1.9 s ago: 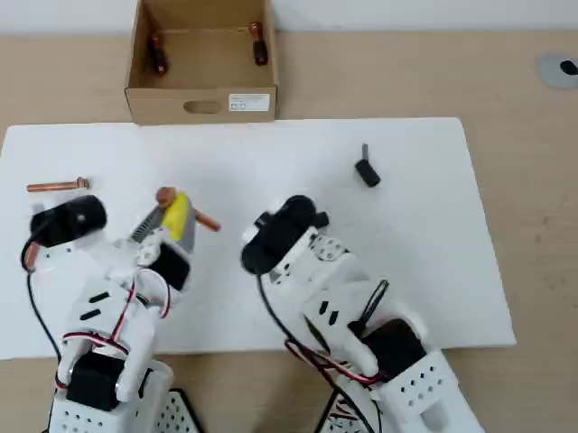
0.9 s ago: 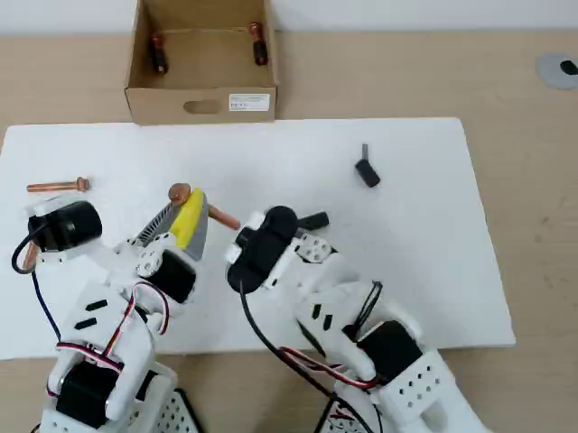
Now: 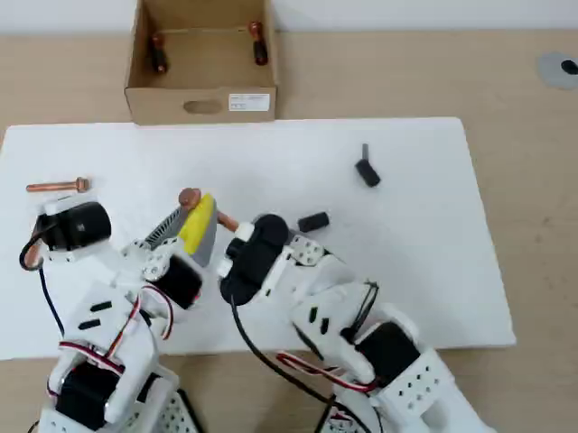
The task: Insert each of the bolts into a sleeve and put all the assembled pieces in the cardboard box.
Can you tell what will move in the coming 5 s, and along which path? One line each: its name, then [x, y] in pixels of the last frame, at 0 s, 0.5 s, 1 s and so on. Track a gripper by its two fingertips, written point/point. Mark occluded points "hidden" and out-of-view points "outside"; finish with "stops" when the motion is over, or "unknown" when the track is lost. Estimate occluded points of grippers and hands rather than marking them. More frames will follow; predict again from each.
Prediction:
copper bolt 1: [215, 215] [222, 225] [240, 244] hidden hidden hidden hidden hidden hidden hidden hidden
left gripper: [194, 199]/[210, 194] [202, 208]/[216, 204] [222, 228]/[236, 225] [232, 234]/[249, 238] [199, 227]/[216, 234] [140, 217]/[152, 220] [110, 226]/[119, 226] [118, 249]/[127, 248] stops
right gripper: [241, 251]/[256, 234] [239, 252]/[255, 235] [240, 253]/[255, 236] [240, 254]/[255, 237] [254, 244]/[270, 228] [276, 227]/[293, 213] [298, 210]/[316, 198] [297, 170]/[315, 159] [267, 113]/[284, 102] [247, 79]/[263, 68] [239, 67]/[257, 57]

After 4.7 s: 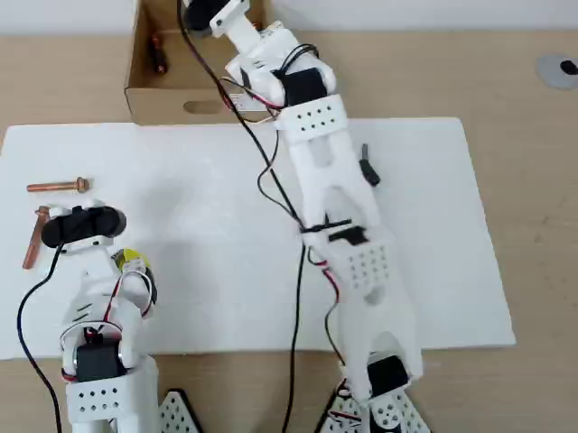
right gripper: [238, 65]/[255, 55] [239, 68]/[259, 58] [241, 72]/[263, 61] [245, 75]/[270, 63] [263, 76]/[287, 63] [299, 95]/[321, 79] [324, 126]/[343, 106] [330, 167]/[341, 142] [336, 208]/[339, 178] [325, 225]/[324, 195] [318, 234]/[312, 206]

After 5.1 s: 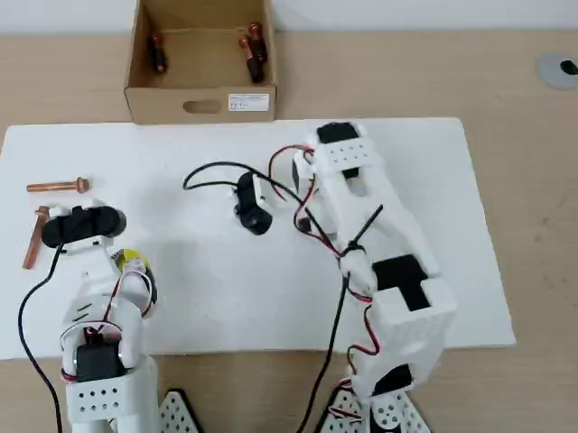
black sleeve 2: [313, 222] [315, 225] [314, 209] hidden hidden hidden hidden hidden hidden hidden hidden
left gripper: [119, 251]/[128, 250] [119, 251]/[128, 250] [119, 251]/[128, 250] [117, 250]/[126, 249] [110, 246]/[121, 245] [89, 233]/[107, 230] [39, 208]/[65, 206] [14, 197]/[42, 196] [12, 205]/[38, 205] [19, 217]/[46, 218] [26, 221]/[48, 220]
right gripper: [316, 236]/[310, 208] [318, 232]/[313, 216] [318, 217]/[313, 201] [342, 195]/[348, 182] [369, 184]/[384, 173] [409, 215]/[427, 211] [426, 223]/[445, 221] stops

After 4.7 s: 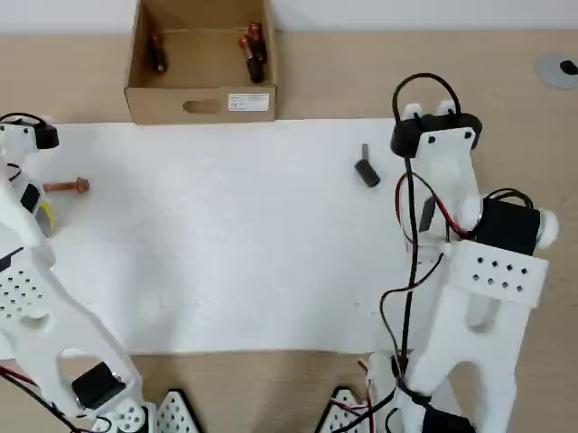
copper bolt 2: hidden hidden hidden hidden [38, 210] [79, 221] [129, 224] [176, 223] [206, 217] [212, 211] [216, 211]
left gripper: [22, 222]/[49, 223] [29, 220]/[48, 218] [27, 208]/[40, 203] [5, 167]/[16, 161] [34, 186]/[48, 179] [70, 199]/[84, 193] [115, 208]/[129, 203] [158, 210]/[173, 204] [185, 205]/[202, 199] [190, 200]/[207, 192] [195, 199]/[211, 192]
right gripper: [424, 226]/[443, 225] [424, 226]/[443, 225] [427, 223]/[447, 221] [438, 210]/[459, 207] [434, 215]/[456, 211] [430, 215]/[452, 212] [387, 209]/[408, 204] [323, 217]/[342, 206] [272, 232]/[288, 217] [254, 244]/[270, 226] [249, 248]/[265, 230]

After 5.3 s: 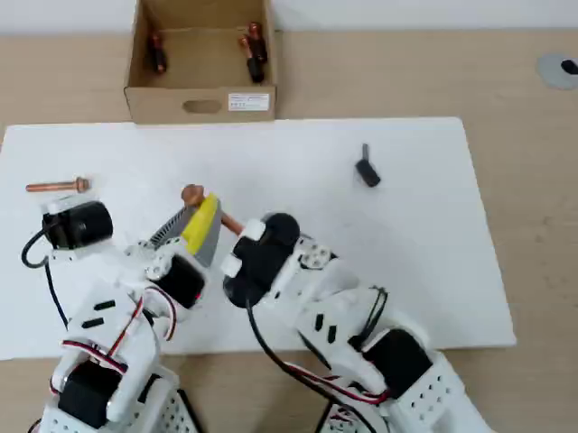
copper bolt 2: [218, 212] [250, 235] [256, 245] [261, 249] hidden [271, 244] hidden hidden hidden hidden hidden
left gripper: [197, 200]/[213, 193] [232, 221]/[247, 216] [238, 229]/[253, 226] [223, 230]/[255, 237] [208, 219]/[244, 223] [144, 209]/[151, 208] [94, 235]/[103, 234] [105, 253]/[114, 252] [107, 257]/[116, 255] stops
right gripper: [247, 249]/[264, 231] [249, 249]/[266, 231] [247, 250]/[264, 232] [247, 250]/[263, 232] [247, 250]/[263, 232] [267, 239]/[284, 222] [307, 197]/[325, 185] [299, 134]/[319, 125] [269, 103]/[287, 94] [239, 72]/[255, 63] [230, 66]/[248, 59]

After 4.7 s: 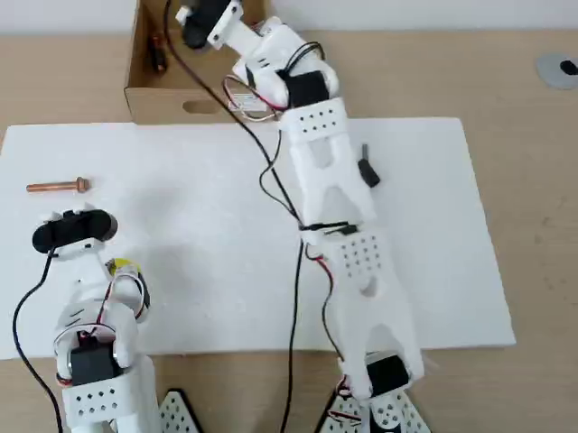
right gripper: [230, 67]/[247, 59] [229, 65]/[248, 59] [228, 63]/[250, 59] [238, 66]/[262, 59] [282, 69]/[306, 55] [332, 111]/[357, 94] [351, 155]/[377, 138] [354, 170]/[381, 151] [355, 178]/[382, 158] [357, 180]/[380, 163] [360, 181]/[377, 168]

